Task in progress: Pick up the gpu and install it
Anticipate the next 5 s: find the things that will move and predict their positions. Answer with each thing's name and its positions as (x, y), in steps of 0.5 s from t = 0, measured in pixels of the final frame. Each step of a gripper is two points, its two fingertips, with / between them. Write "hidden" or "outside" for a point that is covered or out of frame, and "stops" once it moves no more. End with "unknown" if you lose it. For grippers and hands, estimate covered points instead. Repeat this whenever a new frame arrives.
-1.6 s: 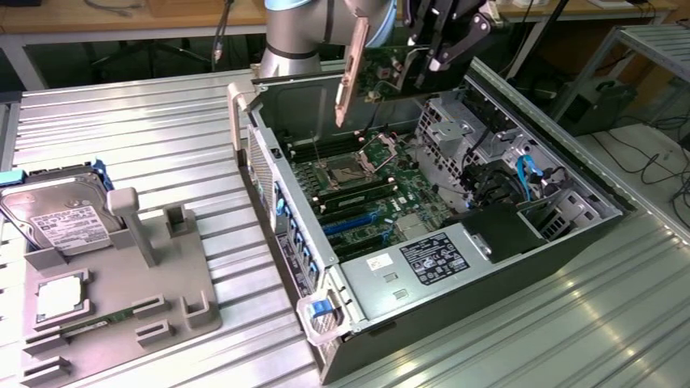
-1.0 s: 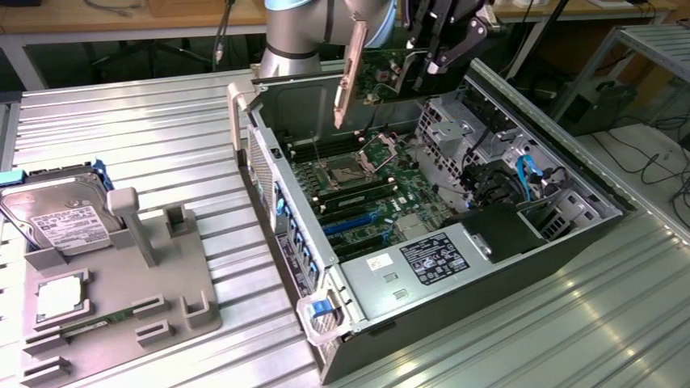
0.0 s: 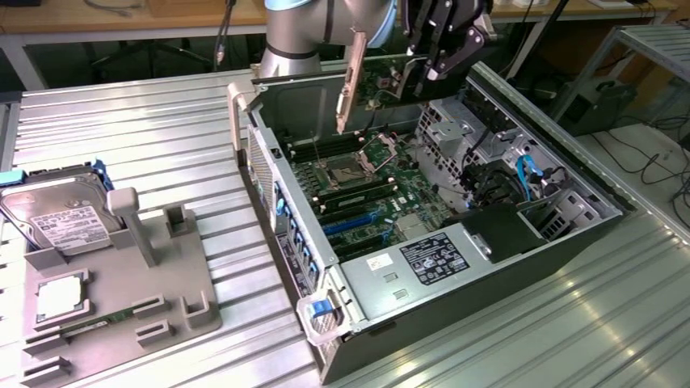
green graphics card: (403, 81) (403, 84) (403, 86) (403, 90) (402, 93) (402, 95) (402, 96) (401, 97) stops
gripper: (413, 84)/(422, 93) (413, 86)/(422, 96) (412, 89)/(421, 98) (412, 92)/(421, 101) (412, 95)/(421, 104) (412, 96)/(420, 105) (411, 97)/(420, 106) (411, 98)/(420, 108) stops

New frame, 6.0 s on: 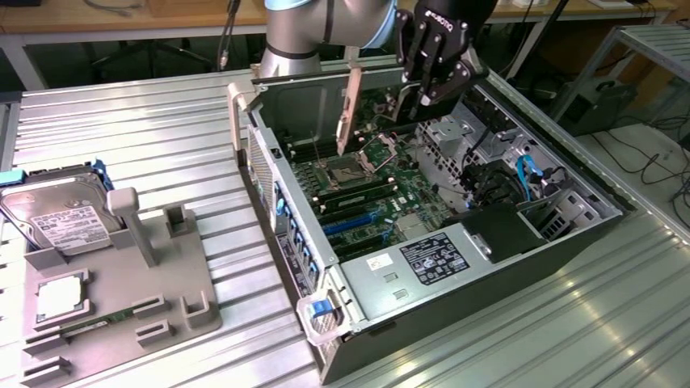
green graphics card: (399, 105) (398, 107) (398, 109) (397, 111) (397, 112) (397, 113) (396, 115) (396, 117) (395, 121) (394, 125) (393, 129)
gripper: (408, 107)/(416, 116) (408, 109)/(416, 118) (407, 111)/(415, 120) (406, 113)/(414, 122) (406, 114)/(414, 124) (406, 116)/(414, 125) (405, 117)/(413, 126) (405, 119)/(413, 128) (407, 124)/(415, 133) (406, 130)/(413, 139) (404, 134)/(411, 143)

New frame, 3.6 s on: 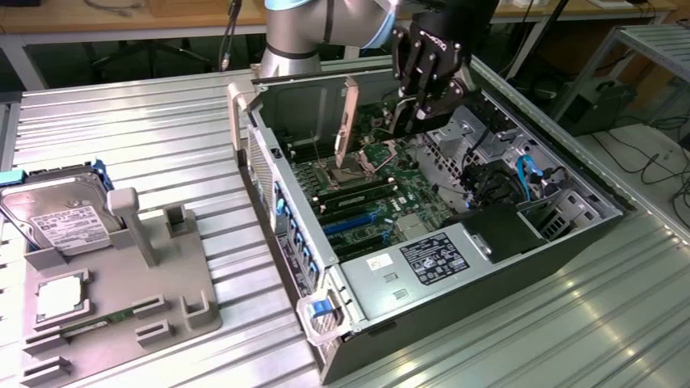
green graphics card: (396, 117) (395, 121) (393, 125) (392, 129) (388, 137) (385, 143) (382, 148) (381, 151) (378, 156) (376, 161) (375, 165)
gripper: (405, 119)/(413, 129) (407, 125)/(415, 134) (405, 130)/(413, 140) (404, 134)/(411, 144) (399, 140)/(405, 150) (395, 146)/(402, 155) (393, 151)/(400, 160) (392, 153)/(399, 162) (390, 156)/(396, 166) (386, 161)/(392, 171) (384, 167)/(390, 176)

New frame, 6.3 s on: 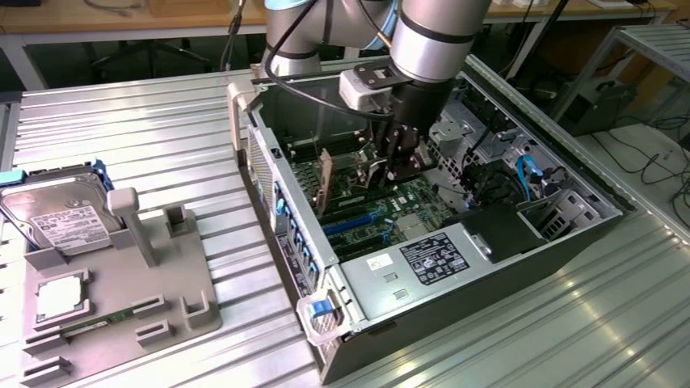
green graphics card: (372, 175) (369, 178) (367, 182) (364, 183) (362, 185) (361, 188) (359, 193) (357, 197) (355, 199) stops
gripper: (380, 176)/(386, 185) (376, 179)/(382, 189) (374, 183)/(380, 192) (372, 186)/(377, 195) (371, 189)/(377, 199) (367, 192)/(373, 202) (366, 197)/(371, 206) (364, 200)/(370, 209) (362, 202)/(368, 211) (360, 205)/(365, 214) (358, 207)/(363, 216)

